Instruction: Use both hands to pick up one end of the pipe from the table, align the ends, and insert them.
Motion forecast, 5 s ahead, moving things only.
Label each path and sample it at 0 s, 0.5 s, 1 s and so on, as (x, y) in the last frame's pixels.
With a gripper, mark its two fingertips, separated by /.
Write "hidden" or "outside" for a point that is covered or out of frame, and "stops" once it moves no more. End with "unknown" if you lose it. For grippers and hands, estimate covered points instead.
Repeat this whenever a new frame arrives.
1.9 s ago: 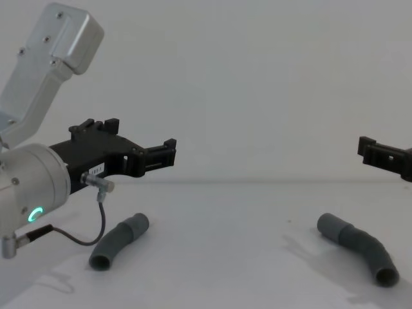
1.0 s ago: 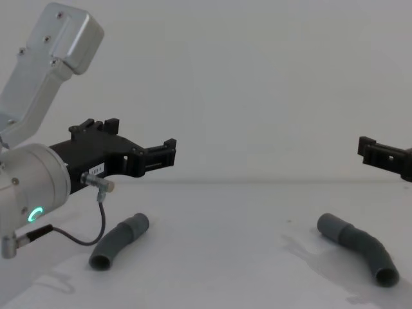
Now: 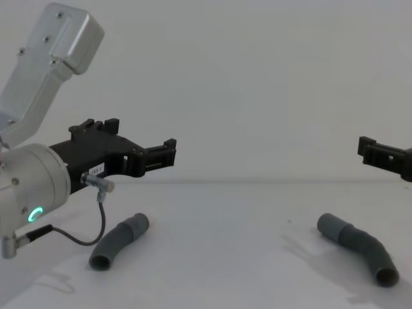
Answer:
robot's left gripper: (120, 122)/(174, 143) (120, 122)/(174, 143) (120, 122)/(174, 143) (119, 132)/(172, 152) (110, 152)/(165, 168) (114, 159)/(170, 173) (119, 159)/(176, 172) (118, 168)/(175, 180) (107, 181)/(161, 198) (108, 190)/(156, 213) (103, 197)/(152, 217)

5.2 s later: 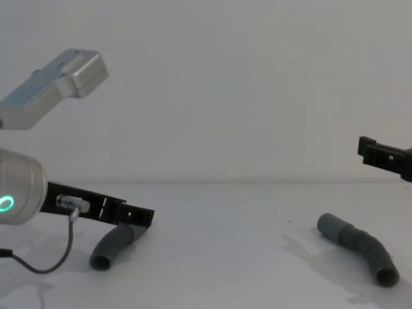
robot's left gripper: (100, 199)/(151, 215) (99, 204)/(150, 217) (102, 204)/(152, 215) (104, 211)/(152, 220) (107, 216)/(155, 225) (111, 218)/(157, 226) (114, 219)/(161, 227) (115, 221)/(161, 228) (116, 221)/(162, 230) (125, 223)/(154, 229) (131, 225)/(146, 228)

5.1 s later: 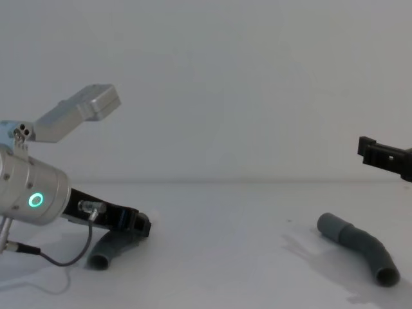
robot's right gripper: (358, 142)/outside (358, 141)/outside (357, 152)/outside (360, 175)/outside (353, 198)/(403, 176) (342, 212)/(389, 187) (341, 227)/(387, 204) (339, 237)/(386, 216) (340, 242)/(389, 222) (341, 246)/(390, 228) (342, 248)/(387, 231)

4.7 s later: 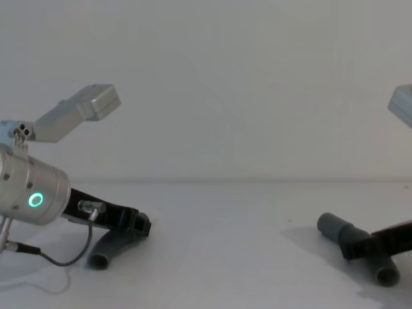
gray hose with white connector: (121, 236) (121, 236) (121, 236) (122, 236) (127, 215) (125, 186) (122, 164) (126, 152) (138, 140) (155, 130) (173, 119)
gray hose with wide cuff: (362, 244) (364, 243) (366, 242) (368, 241) (368, 241) (367, 234) (353, 198) (331, 189) (323, 185) stops
robot's left gripper: (131, 225)/(146, 228) (131, 225)/(146, 228) (131, 225)/(146, 228) (132, 224)/(147, 227) (142, 204)/(155, 210) (144, 175)/(156, 185) (146, 155)/(154, 168) (153, 146)/(157, 160) (170, 125)/(171, 138) (196, 107)/(196, 120) (208, 107)/(208, 120)
robot's right gripper: (341, 248)/(390, 229) (347, 247)/(382, 233) (359, 243)/(372, 238) (360, 242)/(371, 238) (361, 242)/(371, 238) (358, 235)/(368, 231) (342, 199)/(352, 196) (321, 185)/(329, 180) (305, 195)/(311, 189) (306, 194)/(312, 188) (314, 189)/(320, 182)

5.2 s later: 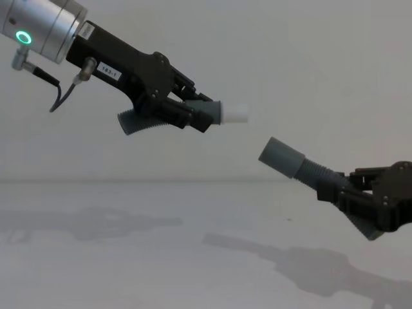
gray hose with white connector: (180, 115) (186, 118) (190, 121) (192, 120) (191, 119) (190, 118) (193, 121) (194, 123) (194, 123) (194, 125) (197, 127)
gray hose with wide cuff: (324, 183) (326, 179) (323, 174) (321, 170) (323, 172) (326, 171) (328, 164) (330, 160) (327, 170) stops
robot's left gripper: (212, 110)/(212, 123) (219, 113)/(217, 127) (225, 115)/(222, 129) (227, 114)/(224, 127) (225, 112)/(222, 125) (225, 114)/(222, 126) (227, 119)/(224, 131) (229, 119)/(225, 131) (228, 118)/(225, 131) (228, 120)/(225, 132) (231, 123)/(228, 135)
robot's right gripper: (317, 187)/(322, 180) (321, 183)/(326, 176) (317, 178)/(322, 171) (313, 174)/(318, 167) (315, 178)/(320, 171) (319, 175)/(325, 168) (324, 161)/(329, 155) (324, 164)/(329, 158) (319, 175)/(324, 168) stops

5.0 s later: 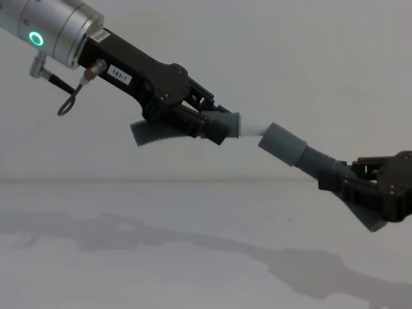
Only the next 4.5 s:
gray hose with white connector: (197, 127) (198, 130) (194, 133) (194, 131) (197, 126) (198, 123) (193, 127) (185, 132) (181, 134) (189, 131)
gray hose with wide cuff: (325, 171) (327, 165) (327, 160) (326, 159) (323, 162) (322, 165) (320, 163) (320, 161) stops
robot's left gripper: (231, 123)/(228, 135) (232, 127)/(229, 139) (229, 133)/(224, 144) (227, 131)/(221, 143) (233, 124)/(226, 136) (236, 121)/(228, 133) (231, 127)/(222, 138) (223, 131)/(213, 142) (216, 136)/(205, 146) (226, 134)/(213, 144)
robot's right gripper: (318, 176)/(323, 169) (320, 169)/(325, 163) (321, 162)/(326, 155) (319, 160)/(323, 152) (315, 164)/(318, 155) (311, 167)/(315, 158) (312, 166)/(316, 158) (313, 167)/(317, 159) (313, 167)/(316, 158) (315, 162)/(317, 153)

